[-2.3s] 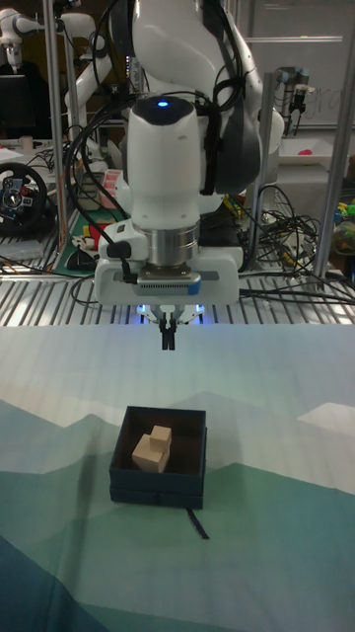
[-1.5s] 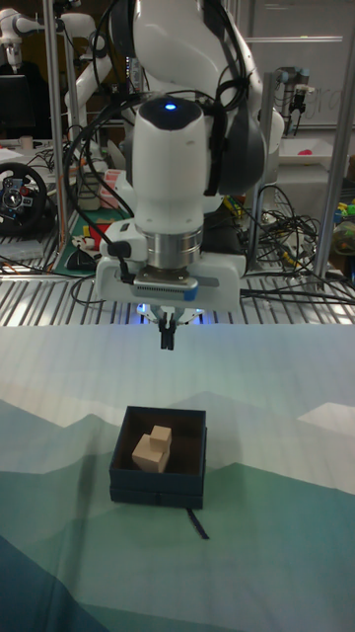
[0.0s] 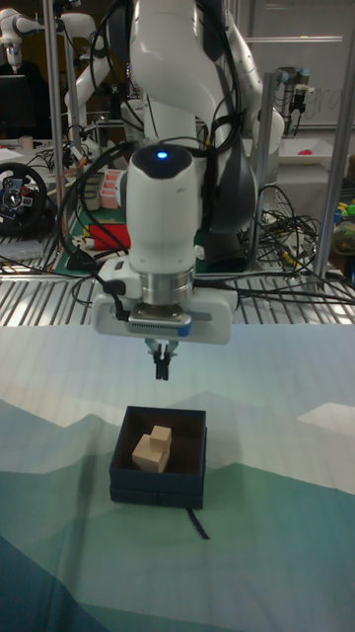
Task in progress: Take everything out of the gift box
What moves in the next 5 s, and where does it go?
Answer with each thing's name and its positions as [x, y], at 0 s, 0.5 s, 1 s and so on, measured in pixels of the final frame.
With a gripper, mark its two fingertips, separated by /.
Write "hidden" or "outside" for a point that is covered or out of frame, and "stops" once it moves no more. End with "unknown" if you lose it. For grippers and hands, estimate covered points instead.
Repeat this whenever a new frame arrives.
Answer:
gripper: [159, 379]/[165, 379] [157, 389]/[163, 389] [157, 392]/[163, 392] [156, 394]/[162, 395] [156, 397]/[162, 398] [157, 398]/[163, 399] [159, 404]/[165, 405] [161, 409]/[167, 410] [162, 413]/[168, 414] [162, 417]/[168, 418] [161, 423]/[167, 424]

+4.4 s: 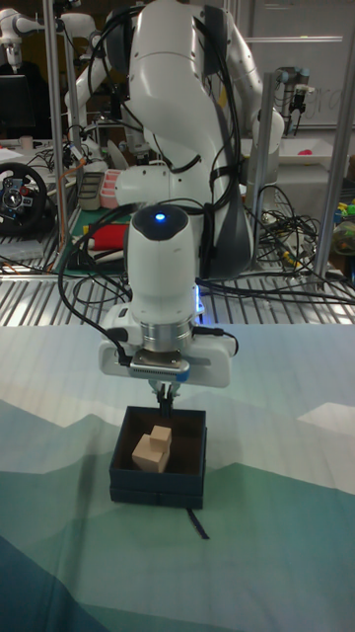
gripper: [163, 416]/[169, 417] [161, 422]/[167, 423] [160, 427]/[166, 428] [158, 430]/[164, 431] [158, 432]/[164, 433] [158, 432]/[164, 433] [151, 431]/[171, 434] [142, 430]/[180, 434] [135, 430]/[187, 436] [136, 435]/[187, 442] [138, 436]/[184, 442]

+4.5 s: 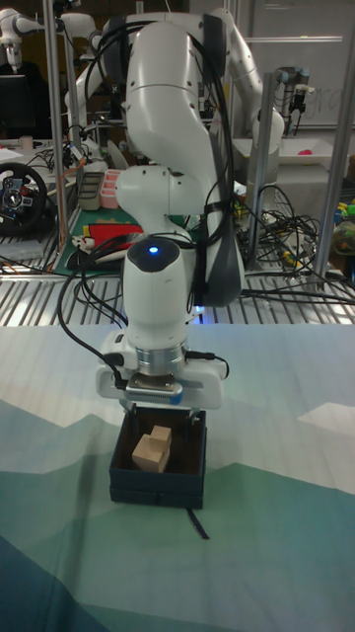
small wooden cube: [161, 439] [161, 439] [161, 439] [161, 439] [161, 439] [161, 439] [168, 430] [177, 419] [190, 411] [203, 405] [210, 407]
gripper: [136, 435]/[187, 442] [138, 436]/[184, 442] [141, 437]/[181, 442] [144, 438]/[178, 442] [146, 438]/[175, 442] [149, 439]/[173, 442] [157, 430]/[180, 433] [167, 418]/[189, 422] [179, 410]/[201, 415] [193, 403]/[215, 409] [200, 405]/[222, 412]

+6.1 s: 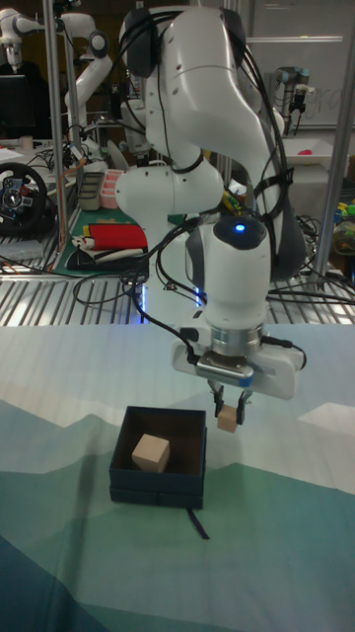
small wooden cube: [227, 419] [226, 426] [224, 432] [223, 437] [221, 443] [219, 448] [218, 452] stops
gripper: [217, 417]/[240, 424] [215, 423]/[238, 431] [213, 424]/[240, 433] [210, 423]/[244, 434] [207, 422]/[247, 435] [204, 421]/[250, 436] [202, 417]/[253, 434] [202, 409]/[253, 426] [200, 402]/[252, 419] [198, 395]/[251, 412] [180, 398]/[233, 413]

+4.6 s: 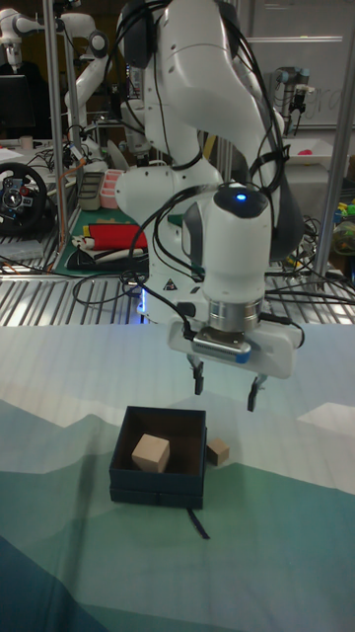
gripper: [198, 394]/[251, 410] [176, 399]/[229, 414] [153, 405]/[207, 417] [135, 414]/[189, 424] [131, 417]/[184, 427] [131, 417]/[184, 428] [132, 421]/[184, 434] [134, 428]/[184, 441] [134, 427]/[184, 442] [135, 427]/[184, 443] [139, 434]/[185, 452]

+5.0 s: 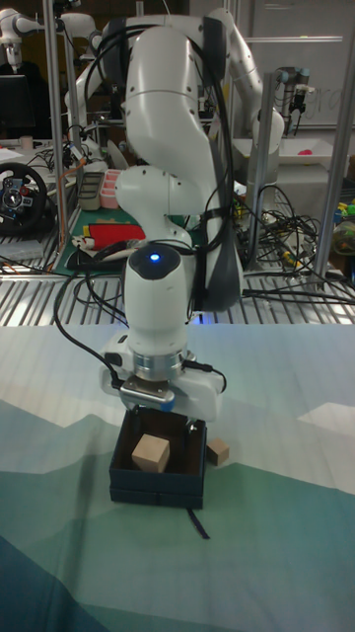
large wooden cube: [151, 454] [151, 454] [152, 455] [153, 456] [154, 456] [155, 455] [156, 454] [158, 451] [160, 448] [161, 445] [163, 442]
gripper: [139, 434]/[185, 452] [135, 443]/[181, 460] [138, 445]/[178, 460] [140, 448]/[174, 461] [142, 451]/[171, 461] [143, 450]/[172, 460] [144, 448]/[173, 458] [146, 445]/[174, 455] [147, 441]/[176, 451] [149, 439]/[178, 449] [150, 436]/[179, 446]

